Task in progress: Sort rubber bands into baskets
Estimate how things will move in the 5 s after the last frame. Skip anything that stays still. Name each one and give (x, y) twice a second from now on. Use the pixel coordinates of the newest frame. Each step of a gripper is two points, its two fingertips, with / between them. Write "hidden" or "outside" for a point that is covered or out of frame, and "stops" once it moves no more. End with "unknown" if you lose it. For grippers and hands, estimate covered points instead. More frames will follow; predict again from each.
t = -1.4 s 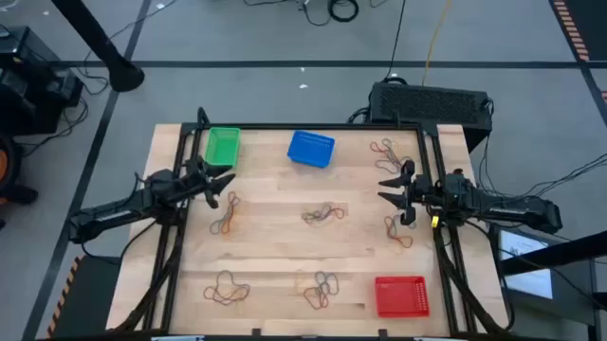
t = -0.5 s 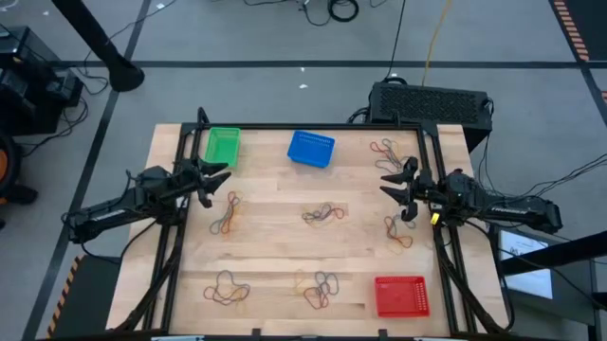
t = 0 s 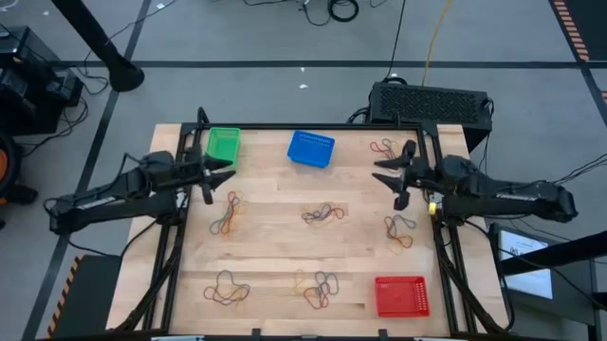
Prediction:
yellow rubber band: (320, 217) (320, 217) (320, 217) (320, 217) (320, 217) (320, 217) (320, 217) (320, 217) (318, 213) (318, 197) (318, 151)
robot's left gripper: (235, 163)/(238, 173) (267, 181)/(268, 192) (297, 195)/(296, 206) (306, 207)/(302, 217) (307, 204)/(304, 214) (305, 207)/(302, 216) (304, 209)/(303, 213) (303, 211)/(303, 212) (307, 205)/(307, 206) (317, 184)/(317, 184) (314, 143)/(314, 143)
robot's right gripper: (369, 173)/(371, 164) (336, 202)/(336, 193) (334, 237)/(333, 227) (334, 240)/(333, 235) stops

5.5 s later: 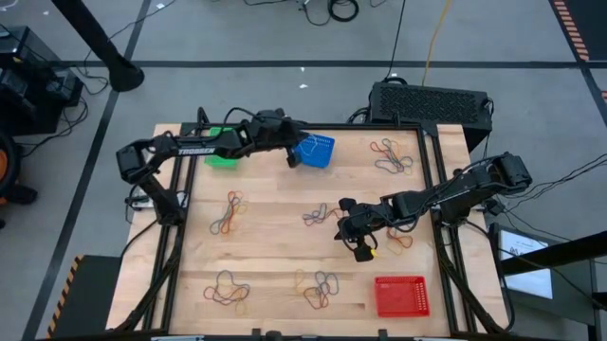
yellow rubber band: (308, 145) (312, 150) (313, 152) stops
yellow rubber band: (303, 283) (303, 283) (303, 283) (303, 283) (303, 283) (303, 283) (303, 283) (303, 283) (303, 283) (303, 281) (298, 265)
robot's left gripper: (308, 136)/(308, 136) (307, 142)/(307, 142) (302, 139)/(305, 146) (291, 163)/(292, 172) (287, 226)/(285, 236) (295, 269)/(291, 279) (300, 293)/(294, 301) (300, 289)/(294, 296) (298, 288)/(292, 294) (297, 284)/(297, 285) (300, 257)/(300, 257)
robot's right gripper: (335, 238)/(335, 238) (335, 238)/(335, 238) (335, 238)/(335, 238) (335, 238)/(335, 238) (334, 238)/(334, 238) (333, 245)/(333, 245) (334, 264)/(334, 264) stops

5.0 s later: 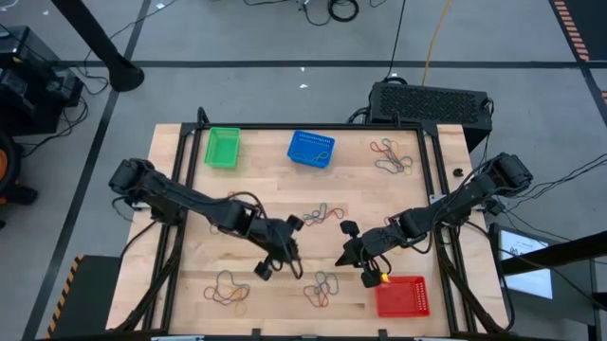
yellow rubber band: (298, 265) (305, 204) (309, 164) (311, 150) (310, 151) stops
robot's left gripper: (300, 257)/(300, 257) (307, 197)/(307, 197) (308, 143)/(308, 143) (309, 142)/(309, 142) (314, 141)/(314, 141) (309, 141)/(310, 143) (299, 138)/(301, 145) (286, 163)/(286, 171) (320, 197)/(318, 206) (300, 206)/(300, 216) (254, 192)/(256, 200)
robot's right gripper: (336, 265)/(336, 265) (331, 243)/(331, 243) (325, 203)/(325, 203) (330, 172)/(330, 172) (332, 159)/(332, 159) (333, 159)/(333, 159) (336, 162)/(336, 162) (340, 178)/(340, 178) (357, 211)/(357, 211) (347, 211)/(347, 211) (328, 218)/(328, 218)

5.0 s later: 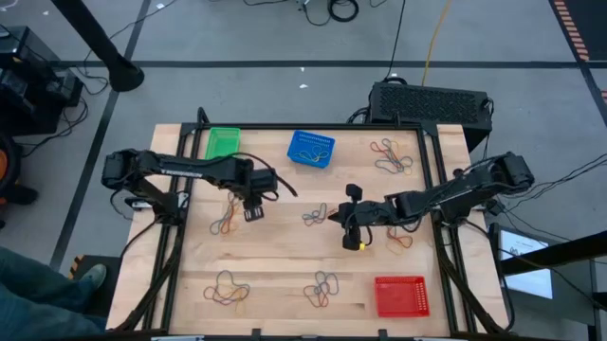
yellow rubber band: (237, 206) (237, 206) (237, 206) (237, 206) (237, 204) (237, 203) (240, 198) (243, 194) (232, 199) (242, 198) (279, 175)
red rubber band: (229, 212) (229, 212) (229, 212) (229, 212) (229, 212) (229, 212) (239, 205) (248, 198) (243, 208) stops
robot's left gripper: (254, 192)/(256, 200) (241, 195)/(245, 201) (238, 195)/(243, 201) (240, 195)/(244, 199) (240, 198)/(242, 200) (244, 191)/(244, 191) (241, 187)/(241, 187) (242, 185)/(242, 185) (231, 185)/(231, 185) (251, 177)/(251, 177) (293, 152)/(293, 152)
robot's right gripper: (328, 218)/(328, 218) (323, 223)/(323, 223) (323, 223)/(323, 223) (323, 223)/(323, 223) (323, 224)/(323, 224) (324, 224)/(324, 224) (324, 224)/(324, 224) (324, 224)/(324, 224) (323, 223)/(323, 223) (322, 214)/(322, 214) (330, 179)/(330, 179)

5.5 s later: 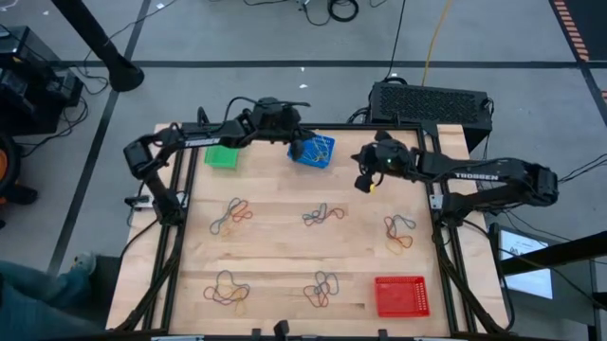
yellow rubber band: (320, 148) (313, 149) (310, 153) stops
robot's left gripper: (315, 135)/(315, 135) (309, 136)/(309, 136) (305, 136)/(306, 138) (299, 140)/(302, 145) (271, 186)/(272, 192) (247, 233)/(248, 240) (232, 266)/(233, 273) (222, 283)/(222, 290) (223, 283)/(224, 291) (224, 283)/(225, 290) (221, 286)/(221, 287)
robot's right gripper: (353, 157)/(353, 157) (355, 158)/(355, 158) (352, 158)/(352, 158) (351, 161)/(351, 161) (345, 177)/(345, 177) (337, 195)/(337, 195) (333, 202)/(333, 202) (333, 220)/(333, 220) stops

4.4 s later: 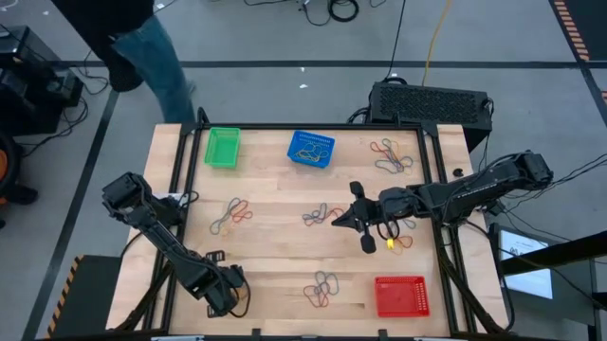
yellow rubber band: (236, 300) (236, 300) (233, 295) (230, 288) (227, 281) (241, 263) (281, 206) (305, 147) (311, 139) (311, 143) (312, 147)
robot's left gripper: (224, 283)/(225, 290) (222, 284)/(222, 288) (215, 282)/(215, 282) (215, 274)/(215, 274) (214, 263)/(214, 263) (233, 236)/(233, 236) (278, 178)/(278, 178) (300, 131)/(300, 131) (307, 125)/(307, 125) (307, 130)/(307, 130) (307, 133)/(307, 134)
robot's right gripper: (332, 223)/(332, 223) (332, 224)/(332, 224) (332, 224)/(332, 224) (332, 224)/(332, 224) (332, 224)/(332, 224) (333, 223)/(333, 223) (342, 197)/(342, 197) (355, 183)/(355, 183) (357, 180)/(357, 180) (358, 174)/(358, 174) (362, 160)/(362, 160)

